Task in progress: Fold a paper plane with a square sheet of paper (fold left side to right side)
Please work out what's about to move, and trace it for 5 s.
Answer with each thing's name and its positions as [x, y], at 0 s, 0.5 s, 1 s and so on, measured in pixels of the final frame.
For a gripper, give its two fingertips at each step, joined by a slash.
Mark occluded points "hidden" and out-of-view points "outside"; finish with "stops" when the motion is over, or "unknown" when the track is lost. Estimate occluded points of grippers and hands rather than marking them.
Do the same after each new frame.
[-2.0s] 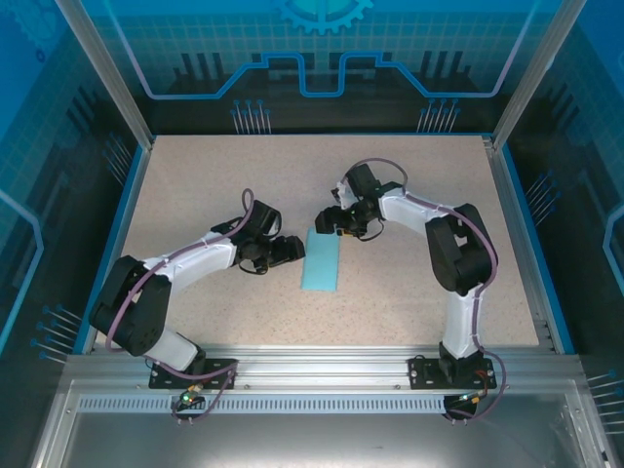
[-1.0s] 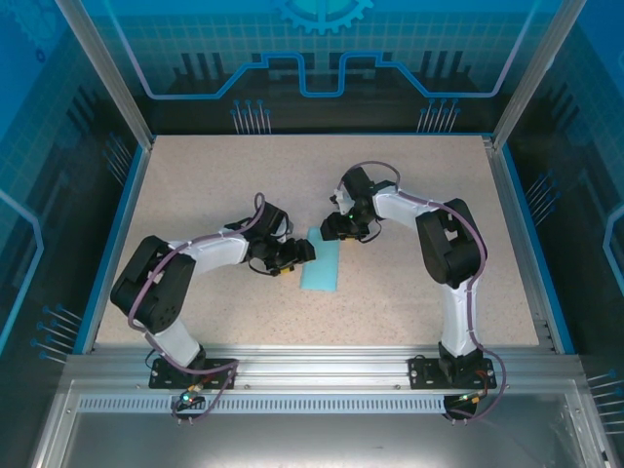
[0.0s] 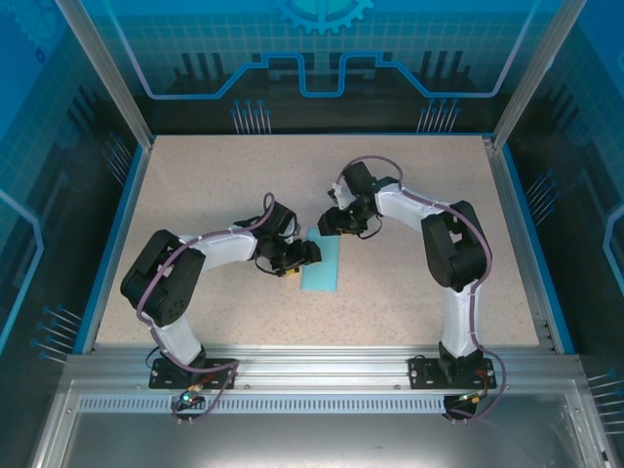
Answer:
robot's left gripper: [298, 270]/[318, 262] [296, 269]/[317, 262] [299, 270]/[318, 262] [304, 268]/[321, 261] [305, 264]/[319, 258] [303, 265]/[314, 260] [303, 265]/[309, 263] [302, 267]/[306, 265] stops
robot's right gripper: [322, 234]/[336, 234] [325, 239]/[340, 238] [326, 240]/[340, 238] [326, 240]/[340, 238] [326, 240]/[340, 238] [326, 240]/[340, 238] [326, 240]/[340, 238] [326, 240]/[340, 238] [325, 240]/[343, 236] [328, 271]/[347, 253] [317, 308]/[328, 282]

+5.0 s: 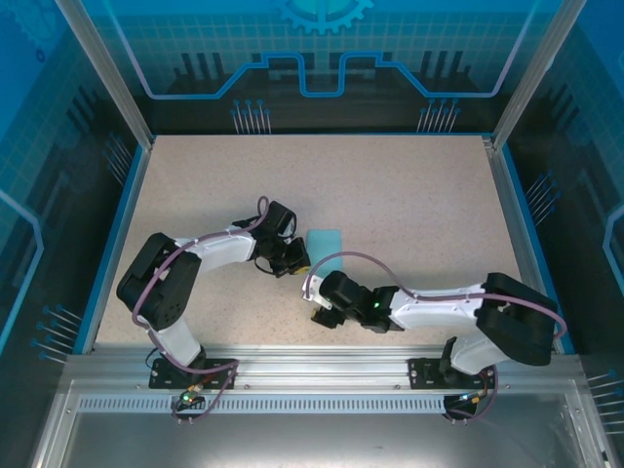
robot's left gripper: [308, 268]/[308, 268] [308, 269]/[308, 269] [307, 267]/[310, 265] [298, 246]/[308, 241] [330, 246]/[336, 244] [329, 251]/[333, 250] stops
robot's right gripper: [317, 308]/[328, 282] [306, 292]/[314, 271] [312, 283]/[312, 282] [317, 286]/[317, 286] [319, 286]/[319, 286] [323, 277]/[323, 277] [335, 272]/[335, 272] [338, 264]/[338, 264] stops

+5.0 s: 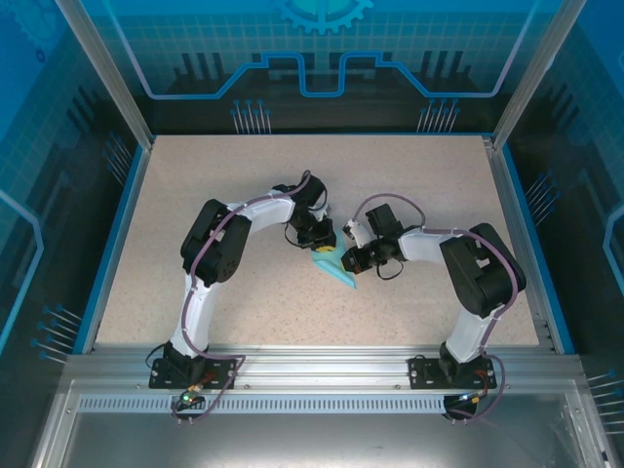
robot's left gripper: [330, 251]/[333, 250] [328, 249]/[333, 248] [317, 244]/[324, 242] [328, 241]/[333, 240] [326, 243]/[331, 242] [326, 243]/[331, 242] [326, 244]/[331, 243] [325, 243]/[332, 241] [324, 241]/[330, 239] [330, 257]/[335, 256] [325, 266]/[330, 265]

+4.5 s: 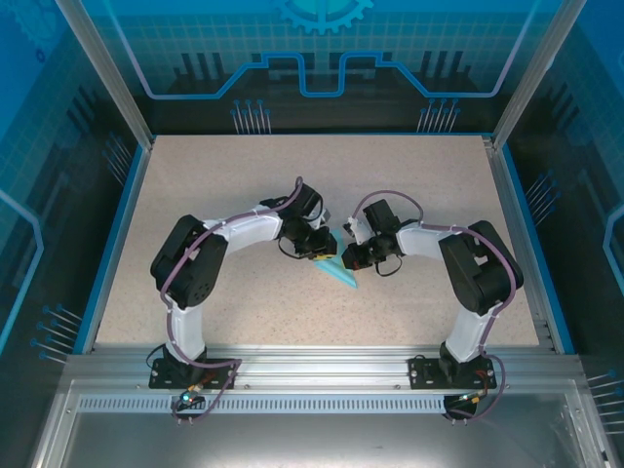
robot's left gripper: [330, 257]/[335, 256] [325, 266]/[330, 265] stops
robot's right gripper: [344, 264]/[344, 264] [344, 264]/[344, 264] [344, 263]/[346, 263] [338, 267]/[343, 266] [338, 279]/[342, 279] [343, 285]/[347, 285] [344, 281]/[351, 281] [346, 270]/[356, 271] [343, 270]/[351, 271] stops

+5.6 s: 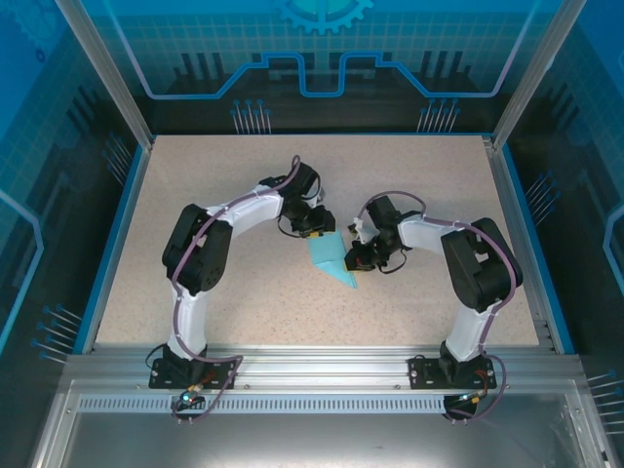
robot's left gripper: [321, 235]/[331, 233] [326, 242]/[335, 239] [326, 242]/[334, 240] [326, 242]/[335, 240] [318, 245]/[328, 243] [329, 272]/[338, 270] [328, 275]/[337, 273] [327, 267]/[336, 265] [325, 271]/[334, 270] stops
robot's right gripper: [346, 270]/[346, 270] [346, 270]/[346, 270] [347, 268]/[347, 268] [347, 271]/[347, 271] [347, 271]/[347, 271] [347, 271]/[347, 271] [347, 271]/[347, 271] [347, 271]/[347, 271] [347, 271]/[347, 271] [348, 261]/[353, 261] [340, 280]/[342, 280]

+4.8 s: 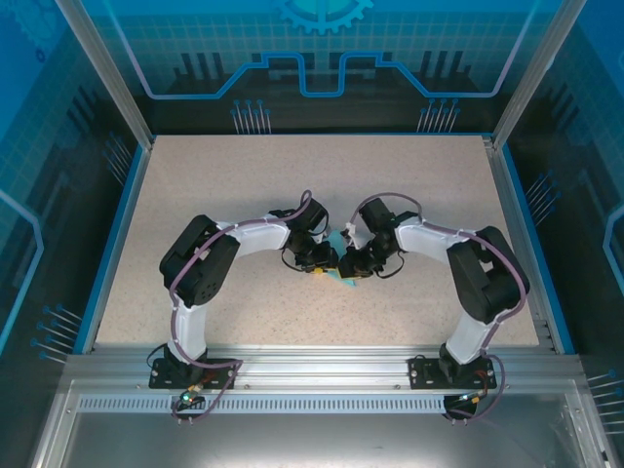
robot's left gripper: [325, 272]/[334, 270] [325, 272]/[334, 270] [325, 272]/[334, 270] [326, 272]/[335, 271] [326, 272]/[335, 271] [326, 272]/[335, 270] [335, 278]/[341, 278] [339, 283]/[341, 283] [342, 284]/[344, 283] [340, 283]/[342, 282] [329, 272]/[330, 271]
robot's right gripper: [340, 277]/[343, 277] [342, 283]/[345, 283] [345, 286]/[347, 286] [355, 296]/[356, 296] [352, 287]/[352, 287] stops

